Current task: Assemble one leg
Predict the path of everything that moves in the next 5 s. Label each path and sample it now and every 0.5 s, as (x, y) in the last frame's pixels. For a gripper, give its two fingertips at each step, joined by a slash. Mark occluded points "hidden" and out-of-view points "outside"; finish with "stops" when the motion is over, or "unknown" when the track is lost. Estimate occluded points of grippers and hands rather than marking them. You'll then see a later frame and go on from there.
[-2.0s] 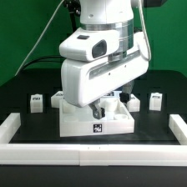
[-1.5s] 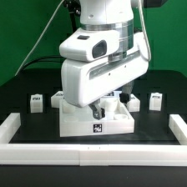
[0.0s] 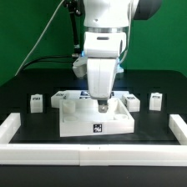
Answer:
white square tabletop: (95, 117) (95, 117) (95, 117) (95, 117) (95, 117) (95, 117) (98, 119) (100, 122) (103, 124) (123, 130) (134, 132)
gripper: (103, 110)/(106, 99) (104, 112)/(106, 101) (99, 99)/(100, 89) (97, 104)/(95, 93) (94, 109)/(91, 98) (94, 110)/(91, 100) (93, 105)/(92, 104) (93, 105)/(92, 104) (105, 111)/(105, 110) (125, 118)/(125, 116) (133, 118)/(133, 117)

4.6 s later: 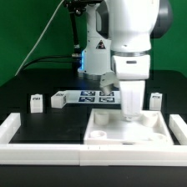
white square tabletop: (128, 131) (136, 132) stops
gripper: (130, 118)/(130, 117) (133, 118)/(132, 117) (134, 124)/(131, 113) (134, 124)/(130, 112) (135, 102)/(136, 93) (132, 103)/(138, 94) (131, 98)/(154, 94) (141, 95)/(167, 95) (141, 95)/(167, 95) (143, 93)/(168, 93) (142, 96)/(166, 97)

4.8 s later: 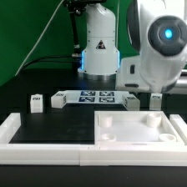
white table leg: (156, 101) (156, 101) (155, 101) (154, 101) (154, 93) (153, 85) (153, 91) (153, 89) (154, 87) (154, 88) (161, 91)
gripper: (142, 93)/(166, 94) (143, 98)/(167, 99) (145, 99)/(165, 100) (150, 99)/(160, 99) (149, 94)/(160, 94) (148, 80)/(160, 80) (147, 86)/(159, 86) (148, 82)/(161, 82) (145, 81)/(158, 80) (147, 80)/(160, 79) (152, 82)/(166, 80)

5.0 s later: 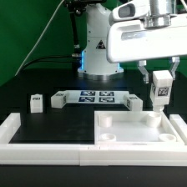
white table leg: (161, 91) (161, 93) (166, 102) (169, 109) (171, 114) (171, 119) (170, 121) (169, 120) stops
gripper: (152, 82)/(166, 80) (152, 85)/(167, 83) (153, 90)/(169, 89) (158, 100)/(173, 99) (160, 104)/(175, 102) (161, 109)/(176, 108) (160, 112)/(175, 110) (151, 113)/(182, 110) (152, 105)/(185, 102) (151, 106)/(183, 103) (149, 110)/(182, 104)

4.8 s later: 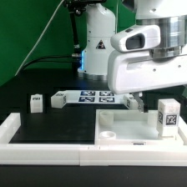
white square tabletop: (136, 130) (136, 130) (136, 131) (137, 131) (140, 130) (140, 129) (140, 129) (139, 129) (139, 129) (139, 130) (140, 130)
white table leg: (168, 120) (169, 120) (169, 120) (171, 120) (173, 120) (173, 120) (173, 120) (170, 120) (167, 120) (170, 121) (172, 122)
gripper: (147, 111)/(180, 106) (155, 110)/(185, 105) (162, 109)/(177, 106) (165, 108)/(182, 110) (175, 107)/(185, 113) (164, 104)/outside (159, 114)/outside (153, 120)/(182, 110) (161, 117)/(174, 113) (162, 115)/(178, 116) (169, 113)/(181, 119)

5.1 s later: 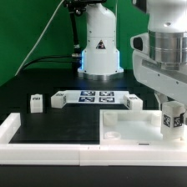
gripper: (170, 113)/(181, 120) (161, 112)/outside (160, 117)/outside (163, 118)/outside (168, 117)/(183, 115) (166, 116)/(183, 117) (169, 114)/(182, 120) (165, 112)/outside (161, 117)/outside (162, 119)/outside (168, 119)/(184, 117)

